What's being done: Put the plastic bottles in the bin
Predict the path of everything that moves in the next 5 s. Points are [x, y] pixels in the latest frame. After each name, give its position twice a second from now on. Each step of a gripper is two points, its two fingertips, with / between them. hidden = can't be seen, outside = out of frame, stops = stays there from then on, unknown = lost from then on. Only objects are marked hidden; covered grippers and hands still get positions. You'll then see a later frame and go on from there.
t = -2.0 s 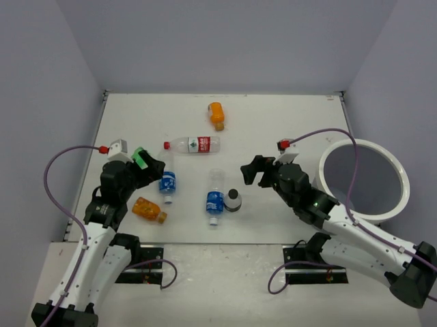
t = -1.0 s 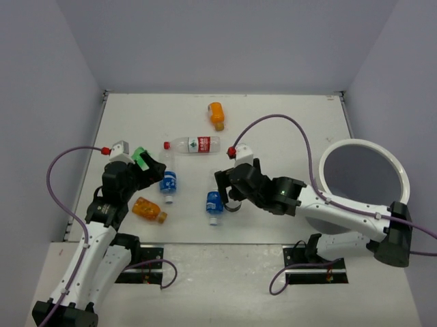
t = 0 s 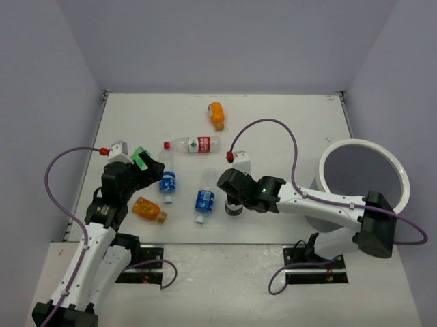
clear bottle with black cap: [234, 203] [249, 163] [329, 144] hidden hidden hidden hidden hidden hidden hidden hidden
clear bottle with blue label: [206, 195] [199, 194] [205, 195] [207, 196] [203, 195] [201, 194] [206, 195] [203, 195] [204, 195] [233, 183] [272, 167]
robot's left gripper: [143, 173]/[163, 165] [143, 173]/[163, 165] [150, 176]/[170, 169] stops
robot's right gripper: [230, 193]/[239, 192] [254, 147]/[265, 148] [345, 113]/[357, 119] [375, 136]/[387, 143] [373, 136]/[385, 142] [360, 133]/[392, 150] [309, 106]/[344, 109] [220, 156]/[244, 147] [192, 186]/[216, 183] [210, 183]/[220, 184] [275, 155]/[286, 161]

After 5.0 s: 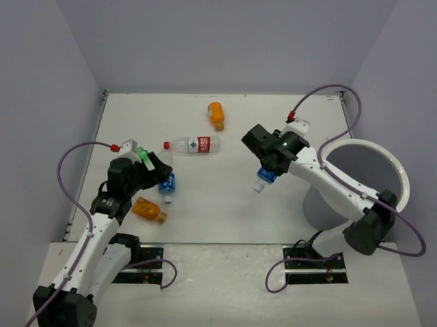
clear bottle with blue label: [272, 167] [306, 164] [339, 163] [348, 179] [348, 195] [348, 195] [345, 197] [341, 189] [331, 162] [334, 155] [335, 151]
grey bin with white rim: [356, 186] [356, 186] [356, 186] [356, 186] [356, 186] [356, 186] [356, 185] [353, 178] [346, 155] [345, 148] [345, 144]
robot's right gripper: [275, 155]/[286, 161] [315, 134]/[326, 144] [353, 147]/[363, 158] [355, 150]/[376, 175] [339, 143]/[367, 161] [300, 118]/[330, 127] [318, 150]/[343, 162] [318, 149]/[322, 151] [312, 126]/[316, 127] [303, 112]/[326, 118] [299, 103]/[329, 108]

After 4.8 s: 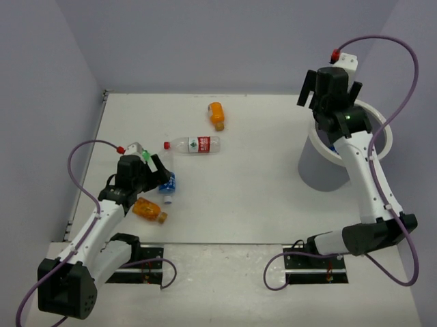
clear bottle with blue label: [167, 176] [167, 176] [167, 176] [167, 176] [167, 176] [167, 176] [167, 176] [168, 174] [202, 159] [236, 148] [251, 148]
clear bottle with red label and cap: [193, 144] [193, 144] [193, 146] [191, 150] [196, 151] [276, 110] [334, 112] [341, 138] stops
robot's left gripper: [149, 182]/[170, 174] [146, 178]/[166, 168] [143, 178]/[163, 167] [141, 178]/[161, 167] [142, 179]/[162, 168] [145, 180]/[165, 170] [148, 184]/[168, 174] [157, 181]/[175, 174] [190, 155]/[203, 154] [227, 141]/[238, 150] [248, 151]/[255, 162]
robot's right gripper: [310, 95]/[339, 103] [249, 134]/[274, 127] [196, 148]/[206, 128] [192, 159]/[198, 142] [200, 163]/[204, 155] [231, 120]/[241, 112] [335, 107]/[348, 113] [341, 112]/[365, 129] [300, 104]/[325, 108] [247, 126]/[262, 118] [247, 135]/[252, 127]

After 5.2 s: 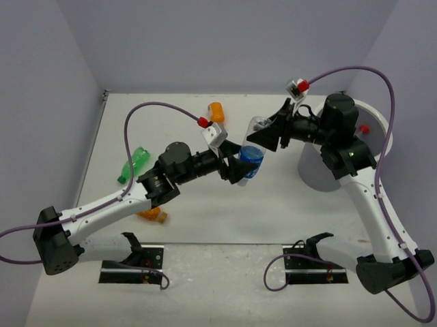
clear bottle with blue label: [253, 150] [300, 120] [329, 117] [337, 130] [330, 134] hidden hidden hidden hidden hidden hidden
orange juice bottle: [149, 210] [149, 210] [149, 210] [149, 210] [150, 208] [157, 193] [175, 194] [182, 203] [179, 204] [181, 205] [198, 179]
robot's left gripper: [246, 148]/[258, 165] [195, 155]/[220, 156] [162, 189]/[186, 181] [154, 203]/[177, 191] [147, 210]/[168, 195] [144, 207]/[164, 192] [152, 199]/[174, 188] [168, 197]/[190, 190] [168, 198]/[191, 191] [176, 201]/[190, 198] [189, 175]/[203, 176]
robot's right gripper: [249, 135]/[254, 127] [292, 114]/[305, 113] [362, 85]/[379, 93] [350, 101]/[381, 117] [305, 106]/[332, 109] [250, 111]/[269, 101] [242, 131]/[259, 118] [243, 130]/[260, 117] [244, 129]/[262, 117] [245, 127]/[264, 116] [237, 130]/[252, 118]

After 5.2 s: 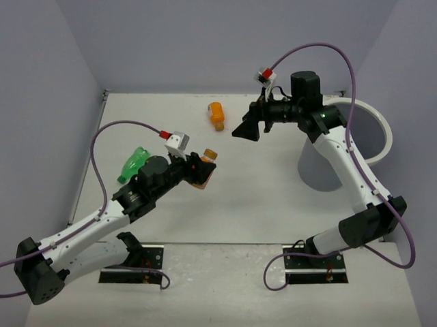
clear bottle with red label and cap: hidden hidden hidden [338, 145] hidden hidden hidden hidden [350, 144] stops
orange juice bottle: [204, 169] [213, 162] [215, 161] [218, 154] [242, 135] [305, 107] hidden hidden hidden hidden hidden
robot's left gripper: [202, 159]/[215, 164] [216, 148]/[226, 162] [217, 147]/[227, 161] [217, 146]/[227, 160] [206, 142]/[224, 156] [168, 163]/[192, 156] [152, 166]/[174, 154] [128, 164]/[146, 146] [135, 179]/[139, 155] [138, 184]/[135, 162] [132, 179]/[126, 157]
robot's right gripper: [233, 134]/[242, 120] [232, 153]/[231, 132] [223, 158]/[223, 142] [220, 153]/[220, 144] [239, 126]/[247, 119] [322, 101]/[335, 104] [337, 102]/[367, 113] [328, 104]/[359, 115] [321, 102]/[352, 111] [318, 104]/[349, 112] [316, 103]/[346, 110]

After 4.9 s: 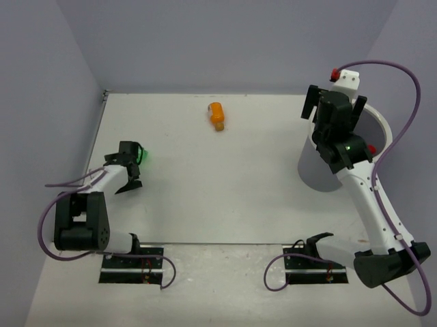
green plastic bottle: [132, 164] [134, 162] [165, 150] [210, 138] [222, 145] [234, 153] [242, 155] [265, 140] [319, 114] [352, 108] hidden
robot's left gripper: [134, 181]/[128, 159] [129, 171]/[127, 157] [148, 152]/[153, 140] [228, 136]/[235, 148] [243, 146]/[247, 161] [240, 140]/[245, 157] [244, 145]/[249, 161] [234, 136]/[247, 159] [219, 134]/[240, 145] [207, 131]/[229, 136] [198, 129]/[220, 130]
robot's right gripper: [316, 103]/[347, 110] [316, 103]/[347, 110] [293, 105]/[323, 105] [244, 135]/[259, 117] [234, 142]/[245, 122] [238, 138]/[244, 127] [237, 139]/[240, 132] [257, 122]/[263, 117] [344, 93]/[354, 97] [335, 90]/[367, 103] [297, 95]/[327, 100]

